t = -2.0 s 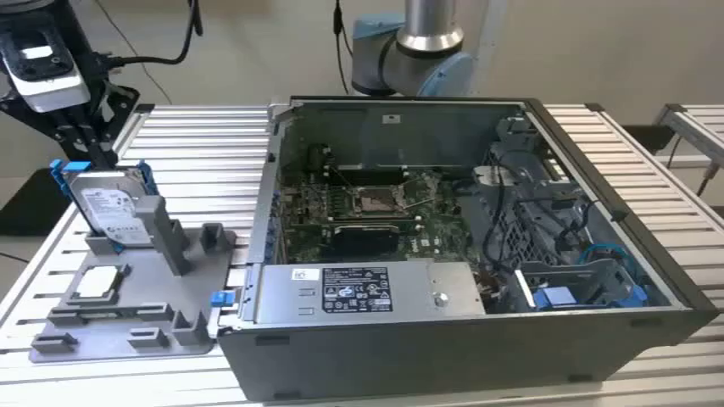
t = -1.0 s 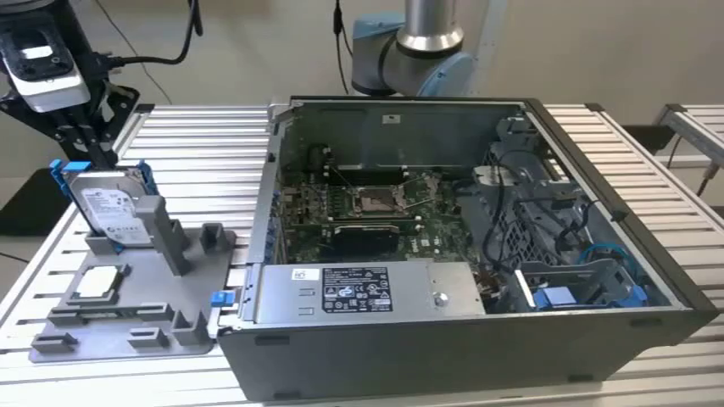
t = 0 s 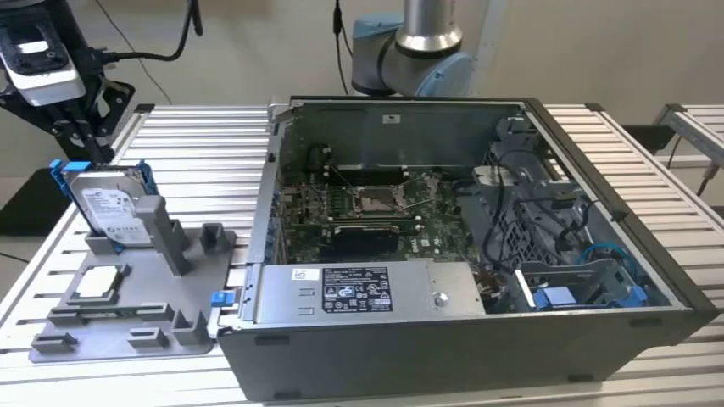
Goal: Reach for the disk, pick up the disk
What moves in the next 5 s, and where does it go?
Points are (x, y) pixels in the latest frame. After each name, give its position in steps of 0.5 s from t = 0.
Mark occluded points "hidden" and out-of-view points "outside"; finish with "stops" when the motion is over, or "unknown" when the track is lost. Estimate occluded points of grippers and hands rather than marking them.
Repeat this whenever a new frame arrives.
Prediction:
black robot gripper: (97, 163) (87, 159) (77, 156) (67, 154) stops

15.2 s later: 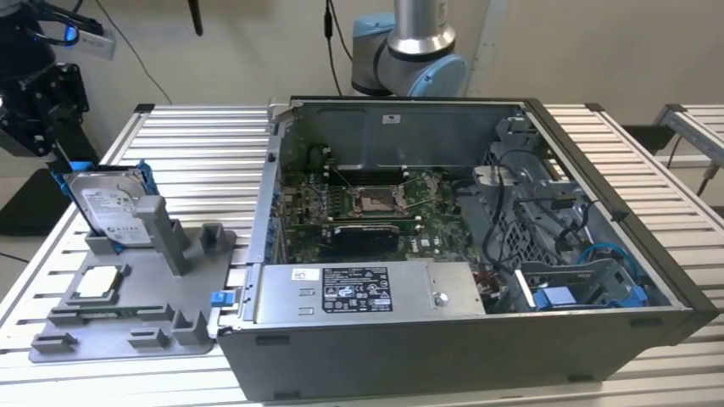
black robot gripper: (61, 172) (66, 178) (71, 185) (74, 190) (74, 190) (74, 191) (76, 193) (78, 195) (79, 198) (80, 200) (83, 204)

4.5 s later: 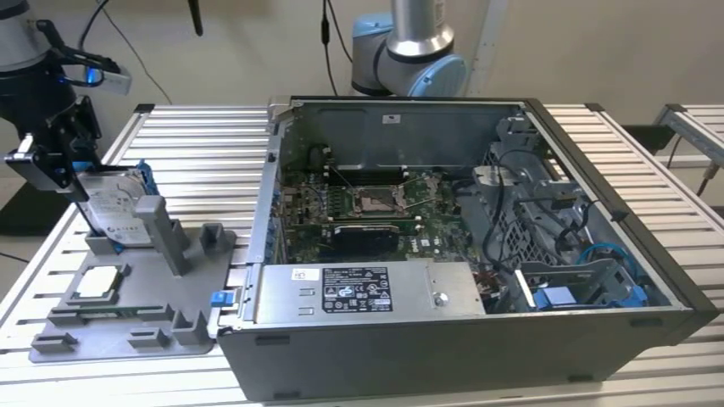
black robot gripper: (80, 200) (83, 204) (85, 207) (87, 211) (88, 212) (89, 211) (91, 209) stops

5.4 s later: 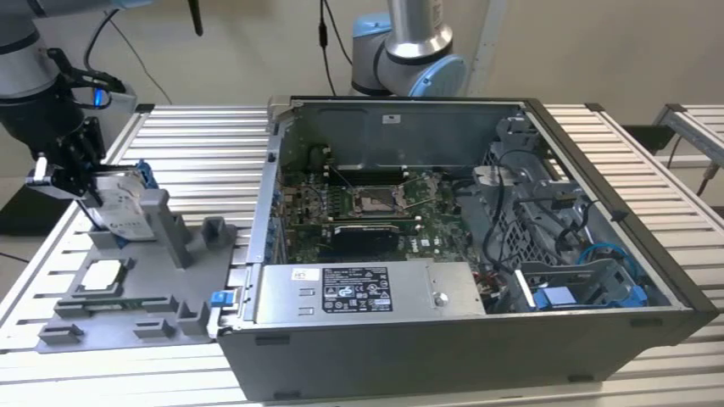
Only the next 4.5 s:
hard disk in blue caddy: (119, 202) (119, 202) (119, 202) (119, 202) (117, 199) (115, 196) (114, 193) (113, 190) (111, 187) (110, 184)
black robot gripper: (94, 206) (94, 206) (94, 206) (94, 206) (92, 202) (89, 199) (88, 196) (86, 193) (84, 190) (82, 188)

